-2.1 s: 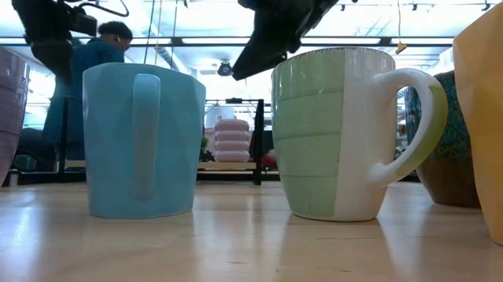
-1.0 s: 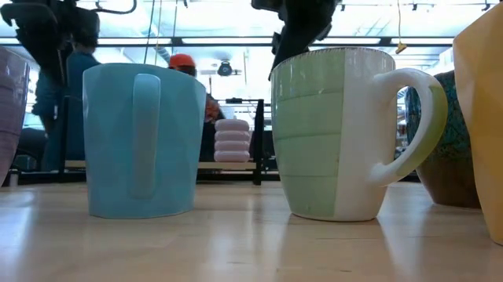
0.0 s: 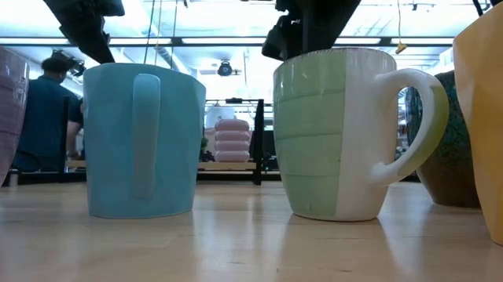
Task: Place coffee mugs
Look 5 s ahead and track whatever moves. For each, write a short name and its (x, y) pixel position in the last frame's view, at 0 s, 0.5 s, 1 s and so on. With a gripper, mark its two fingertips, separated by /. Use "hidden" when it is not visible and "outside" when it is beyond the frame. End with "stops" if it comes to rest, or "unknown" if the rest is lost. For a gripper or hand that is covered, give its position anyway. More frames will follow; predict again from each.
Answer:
green and white mug: (347, 132) (348, 132) (348, 132) (324, 135) (274, 132) (236, 119) (228, 115) (226, 122) (225, 129) (229, 133) (233, 134)
robot's left gripper: (118, 73)/(115, 68) (118, 73)/(116, 68) (118, 73)/(116, 68) (118, 73)/(116, 68) (123, 71)/(122, 66) (127, 68)/(128, 62) (146, 82)/(146, 75) (143, 89)/(143, 83) (137, 94)/(137, 88) stops
robot's right gripper: (306, 72)/(293, 88) (305, 84)/(292, 96) (309, 116)/(300, 122) (294, 120)/(294, 121) (256, 116)/(256, 116) (232, 105)/(232, 105) (233, 101)/(233, 101) (219, 109)/(219, 109) (229, 112)/(229, 112) (233, 115)/(233, 114) (235, 116)/(236, 116)

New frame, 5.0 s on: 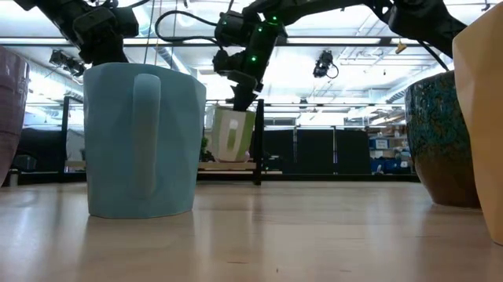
robot's left gripper: (140, 92)/(140, 86) (139, 93)/(139, 86) (139, 92)/(138, 85) (161, 93)/(155, 91) (192, 108)/(190, 111) (208, 117)/(205, 122) (222, 131)/(222, 131) (231, 133)/(232, 133) stops
robot's right gripper: (235, 116)/(236, 116) (234, 117)/(235, 117) (236, 123)/(236, 123) (233, 123)/(234, 124) (235, 124)/(235, 124) (235, 124)/(235, 124) (232, 123)/(233, 123) (232, 122)/(232, 123) (231, 122)/(232, 123) (229, 107)/(233, 110) (234, 74)/(238, 78)

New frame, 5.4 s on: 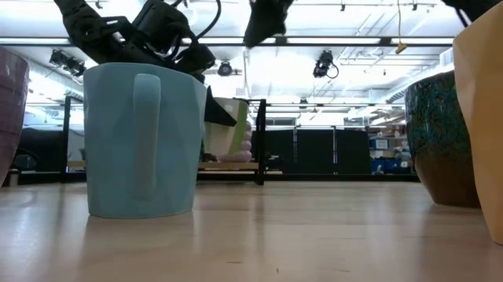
green and white mug: (225, 127) (229, 120) (224, 115) (223, 114) (228, 119) (231, 127) (233, 129) (235, 133) stops
robot's left gripper: (236, 124)/(237, 124) (240, 118)/(240, 118) (241, 112)/(241, 112) (239, 108)/(239, 108) (241, 105)/(241, 104) (247, 122)/(247, 122) (246, 124)/(246, 124) (246, 132)/(247, 132) stops
robot's right gripper: (246, 38)/(249, 43) (268, 25)/(271, 31) (293, 13)/(297, 20) (300, 33)/(303, 38) (316, 37)/(319, 42) (329, 47)/(332, 51) (329, 53)/(332, 56) stops

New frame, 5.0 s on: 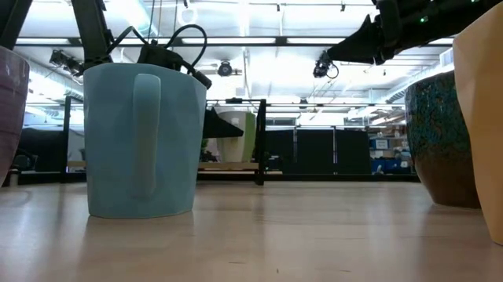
robot's left gripper: (243, 134)/(245, 134) (244, 134)/(246, 134) (239, 132)/(241, 132) (231, 135)/(233, 135) (218, 121)/(220, 120) (196, 115)/(197, 110) (164, 94)/(161, 85) (150, 65)/(146, 50) (143, 63)/(125, 48) (137, 52)/(110, 51) (130, 76)/(110, 84)
robot's right gripper: (327, 54)/(329, 57) (327, 54)/(329, 57) (327, 53)/(329, 57) (327, 53)/(328, 56) (327, 53)/(328, 57) (326, 53)/(328, 57) (323, 63)/(325, 68) (311, 63)/(313, 66) stops

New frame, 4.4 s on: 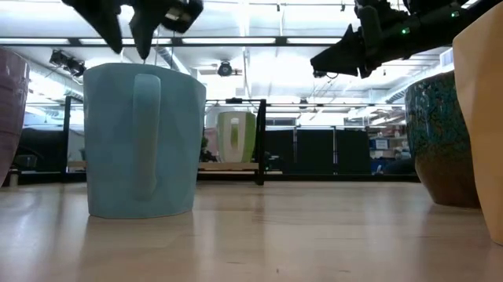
light blue mug: (143, 139) (143, 139) (143, 139) (143, 139) (146, 139) (163, 138) (160, 144) (162, 139) (165, 132) (167, 124) (189, 130)
robot's left gripper: (141, 55)/(116, 50) (127, 77)/(106, 85) (118, 75)/(103, 87) (116, 104)/(101, 114) (111, 127)/(107, 129) (133, 134)/(129, 135) (126, 130)/(122, 130) (137, 133)/(136, 132) (156, 112)/(156, 112) (174, 115)/(175, 115) (194, 122)/(194, 122)
robot's right gripper: (310, 63)/(313, 68) (310, 64)/(313, 68) (310, 67)/(314, 71) (311, 73)/(314, 77) stops

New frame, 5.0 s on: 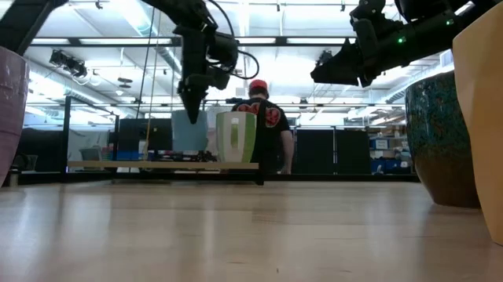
light blue mug: (189, 130) (195, 137) (196, 139) stops
robot's left gripper: (194, 122)/(194, 122) (198, 130)/(198, 130) (202, 133)/(202, 133) (204, 133)/(205, 133) (197, 134)/(198, 134) (200, 137)/(201, 137) (201, 138)/(203, 138) (203, 123)/(205, 123) (187, 95)/(190, 94) (153, 73)/(150, 65) (75, 86)/(58, 73)

